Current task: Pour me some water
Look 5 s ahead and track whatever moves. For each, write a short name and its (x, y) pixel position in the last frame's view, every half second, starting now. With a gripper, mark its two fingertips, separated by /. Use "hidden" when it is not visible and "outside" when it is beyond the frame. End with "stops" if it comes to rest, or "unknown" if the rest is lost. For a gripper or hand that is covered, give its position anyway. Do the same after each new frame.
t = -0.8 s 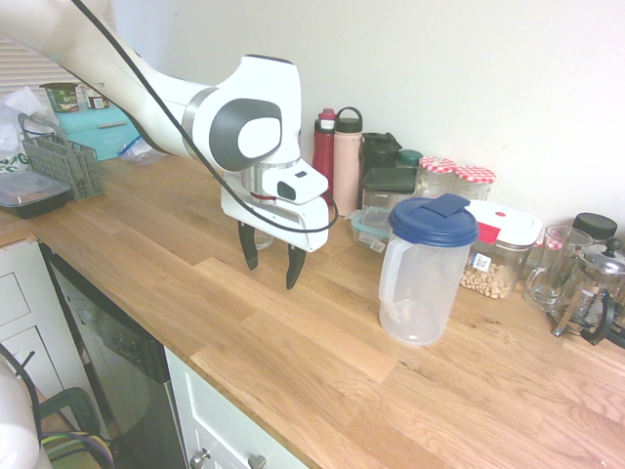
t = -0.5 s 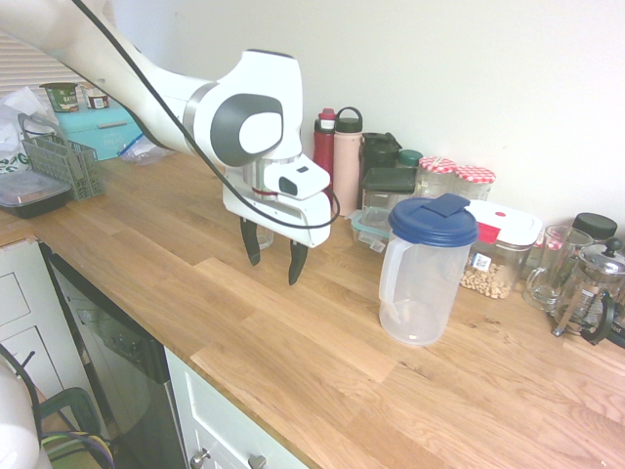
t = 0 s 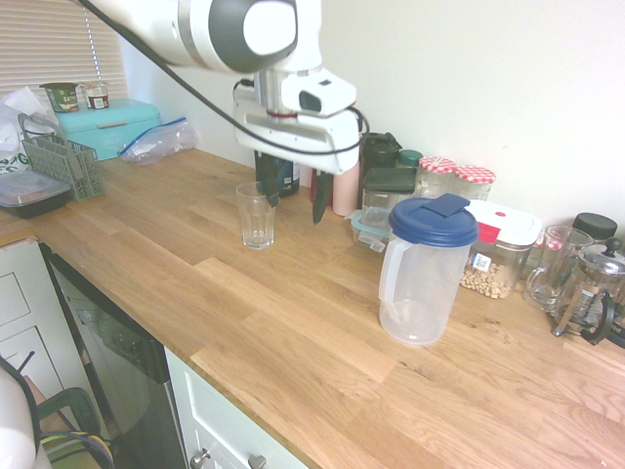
clear plastic pitcher with blue lid: (426, 269) (426, 269) (426, 269) (426, 269) (426, 269) (424, 265) (418, 252) (383, 211) (333, 174) (301, 180) (295, 186)
gripper: (323, 209)/(282, 194) (384, 203)/(332, 186) (415, 256)/(364, 233) (416, 288)/(367, 266) (418, 275)/(377, 258) (403, 271)/(385, 263) (392, 266)/(389, 264) (376, 199)/(371, 198) (327, 158)/(323, 157) (311, 159)/(307, 159) (312, 147)/(309, 148)

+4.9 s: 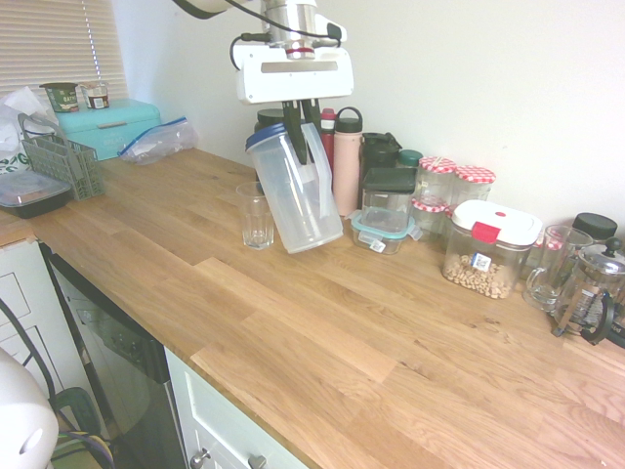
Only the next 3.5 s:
clear plastic pitcher with blue lid: (294, 186) (299, 189) (304, 192) (306, 189) (313, 175) (343, 177) (373, 200) (403, 222)
gripper: (312, 152)/(309, 152) (310, 147)/(308, 148) (313, 155)/(311, 156) (318, 153)/(315, 155) (325, 151)/(323, 151) (361, 147)/(357, 147) (367, 161)/(362, 161) (391, 195)/(387, 194)

